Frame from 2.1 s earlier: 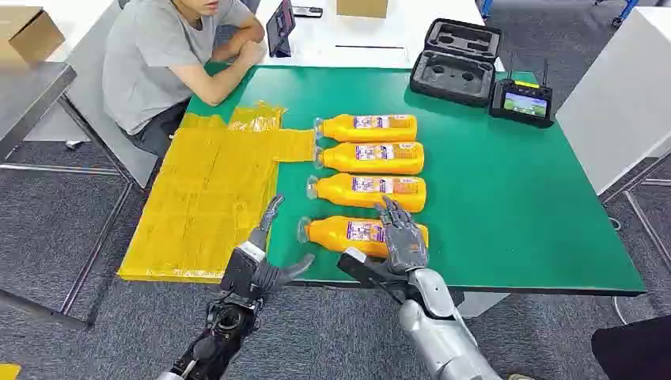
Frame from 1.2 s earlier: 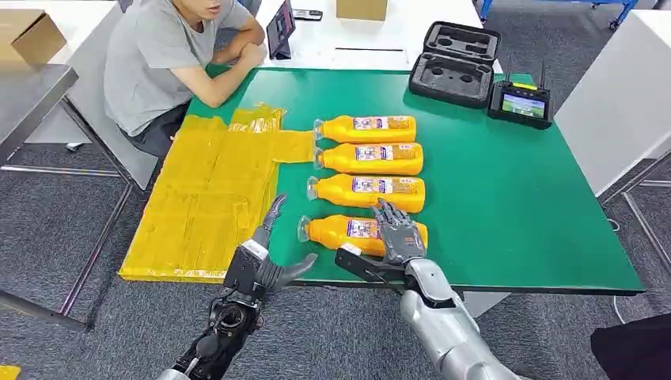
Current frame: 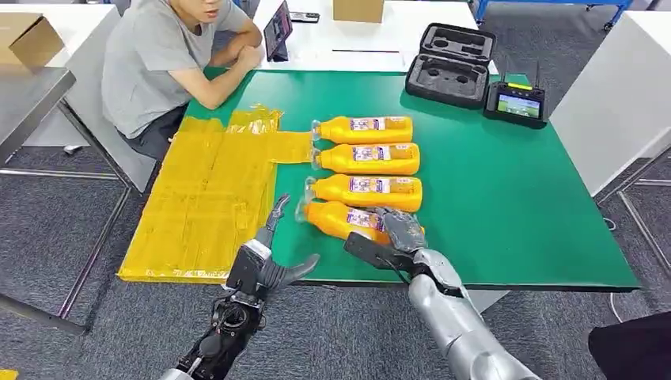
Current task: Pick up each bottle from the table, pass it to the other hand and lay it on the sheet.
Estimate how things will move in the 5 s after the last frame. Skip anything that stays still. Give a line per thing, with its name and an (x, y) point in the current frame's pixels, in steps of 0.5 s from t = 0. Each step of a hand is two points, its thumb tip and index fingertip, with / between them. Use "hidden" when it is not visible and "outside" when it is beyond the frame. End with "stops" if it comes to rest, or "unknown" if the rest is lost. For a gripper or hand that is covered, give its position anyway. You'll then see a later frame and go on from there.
orange juice bottle: (361, 225) (354, 214) (364, 201) (361, 191) (347, 191) (347, 198) (356, 205) (352, 214) (346, 217) (339, 218) (330, 219)
left robot hand: (318, 255)/(288, 194) (316, 253)/(285, 193) (318, 255)/(288, 194) (322, 261)/(298, 199) (323, 261)/(301, 200) (317, 258)/(295, 198) (307, 255)/(282, 197) (300, 260)/(286, 198) (300, 265)/(294, 199) (307, 265)/(297, 200) (313, 265)/(298, 202)
right robot hand: (363, 245)/(371, 210) (361, 243)/(375, 205) (367, 232)/(385, 194) (357, 222)/(381, 181) (344, 224)/(369, 180) (346, 230)/(370, 186) (355, 237)/(378, 193) (353, 246)/(373, 202) (350, 248)/(367, 203) (346, 250)/(360, 205) (337, 252)/(349, 207)

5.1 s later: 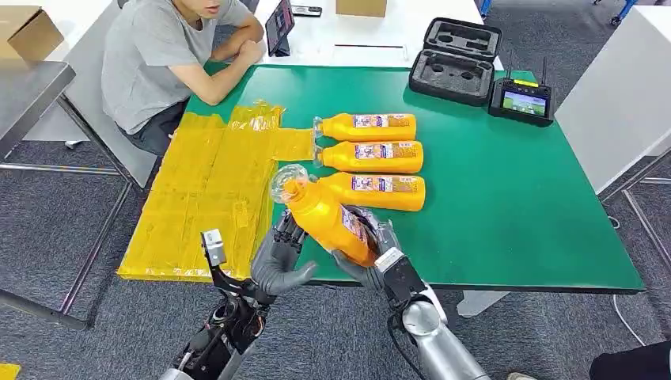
orange juice bottle: (328, 219) (324, 219) (312, 222) (299, 227) (297, 228) (303, 232) (309, 232) stops
left robot hand: (315, 265)/(298, 203) (317, 262)/(298, 201) (318, 259)/(303, 195) (318, 256)/(310, 187) (318, 255)/(311, 186) (309, 253)/(310, 188) (312, 254)/(309, 193) (323, 258)/(310, 198) (322, 256)/(308, 199) (322, 257)/(310, 197) (322, 258)/(311, 194)
right robot hand: (335, 252)/(347, 207) (331, 250)/(344, 206) (323, 257)/(331, 209) (313, 267)/(316, 213) (311, 269)/(314, 214) (315, 266)/(321, 217) (319, 265)/(327, 217) stops

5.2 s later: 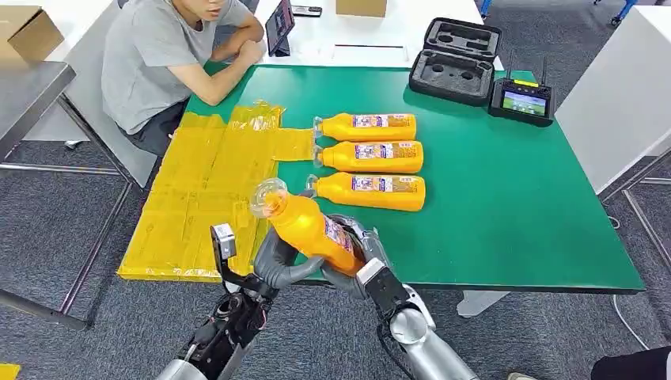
orange juice bottle: (310, 230) (310, 230) (309, 228) (306, 225) (306, 225) (307, 227) (308, 231) (298, 212) (277, 209) (263, 199) (235, 198)
left robot hand: (322, 258)/(311, 193) (321, 258)/(310, 193) (321, 255)/(308, 198) (319, 249)/(307, 199) (318, 249)/(306, 200) (318, 250)/(306, 201) (318, 250)/(305, 202) (310, 234)/(277, 194) (290, 230)/(266, 187) (269, 223)/(265, 178) (247, 218)/(249, 179)
right robot hand: (323, 266)/(329, 216) (322, 266)/(329, 216) (321, 263)/(328, 214) (318, 259)/(325, 212) (318, 260)/(335, 202) (321, 263)/(343, 195) (330, 266)/(346, 196) (351, 254)/(350, 201) (354, 251)/(352, 202) (360, 257)/(358, 209) (361, 257)/(359, 210)

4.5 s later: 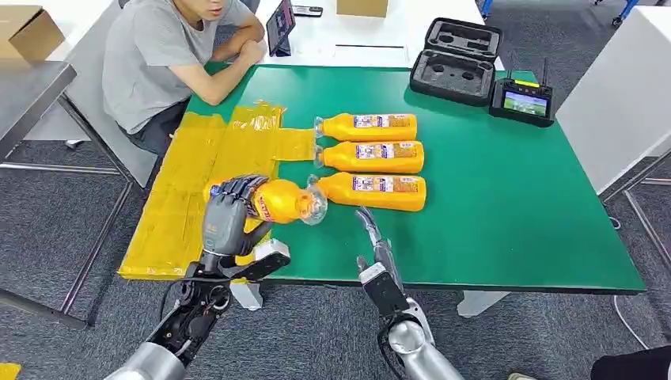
orange juice bottle: (263, 199) (235, 198) (222, 204) (221, 212) (229, 213) (236, 208) (242, 199) (240, 204) (240, 204) (238, 126) (240, 101)
left robot hand: (269, 223)/(265, 178) (247, 218)/(249, 179) (237, 222)/(235, 181) (236, 229)/(237, 190) (240, 230)/(247, 193) (246, 229)/(251, 190) (252, 226)/(253, 184) (266, 227)/(273, 173) (294, 231)/(287, 166) (310, 249)/(298, 180) (316, 259)/(302, 190)
right robot hand: (360, 257)/(358, 209) (361, 257)/(359, 210) (362, 255)/(361, 209) (365, 253)/(364, 207) (347, 259)/(365, 206) (337, 263)/(366, 205) (332, 265)/(367, 205) (337, 270)/(371, 210) (338, 272)/(372, 211) (338, 274)/(371, 214) (349, 278)/(376, 220)
human hand (person's right) on the left: (251, 42)/(263, 48) (251, 42)/(263, 48) (251, 42)/(263, 48) (251, 42)/(263, 48) (251, 42)/(263, 48) (251, 42)/(263, 48) (251, 42)/(263, 48) (251, 42)/(263, 48) (250, 123)/(255, 135) (236, 106)/(230, 119) (288, 132)/(285, 150)

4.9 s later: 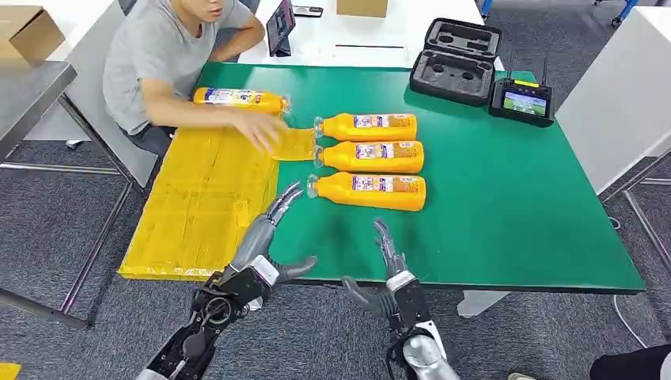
orange juice bottle: (369, 191) (365, 226) (363, 240) (363, 238) (364, 237) (365, 228) (365, 217) stops
left robot hand: (316, 259)/(302, 190) (316, 260)/(303, 191) (316, 262)/(304, 193) (314, 265)/(304, 196) (298, 250)/(274, 184) (289, 238)/(257, 174) (292, 236)/(260, 171) (294, 237)/(263, 171) (296, 237)/(266, 171) (302, 238)/(273, 170) (308, 239)/(281, 169)
right robot hand: (344, 279)/(375, 220) (371, 273)/(380, 220) (368, 270)/(392, 214) (375, 254)/(403, 199) (386, 243)/(405, 189) (385, 250)/(401, 195) (380, 260)/(394, 206) (373, 259)/(384, 204) (365, 257)/(374, 201) (365, 248)/(374, 193) (367, 237)/(375, 185)
human hand (person's right) on the left: (284, 125)/(281, 143) (303, 159)/(300, 180) (257, 98)/(258, 113) (223, 27)/(230, 36) (219, 29)/(228, 34) (217, 37)/(227, 41) stops

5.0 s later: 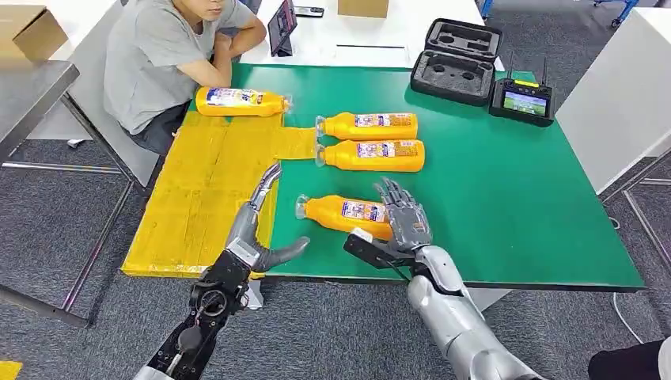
orange juice bottle: (361, 217) (361, 217) (361, 217) (361, 217) (361, 217) (362, 216) (363, 215) (365, 199) (380, 182) (375, 174) (351, 182)
left robot hand: (308, 239)/(281, 169) (309, 238)/(282, 170) (311, 240)/(285, 171) (314, 242)/(289, 171) (315, 242)/(289, 171) (316, 243)/(292, 172) (317, 244)/(293, 172) (305, 232)/(273, 163) (294, 224)/(256, 156) (324, 258)/(301, 186) (342, 275)/(324, 207)
right robot hand: (367, 237)/(375, 185) (364, 236)/(375, 192) (365, 235)/(381, 193) (367, 236)/(384, 194) (368, 236)/(385, 195) (370, 235)/(383, 199) (373, 235)/(384, 200) (374, 231)/(388, 193) (382, 223)/(403, 186) (372, 221)/(398, 185) (353, 231)/(377, 190)

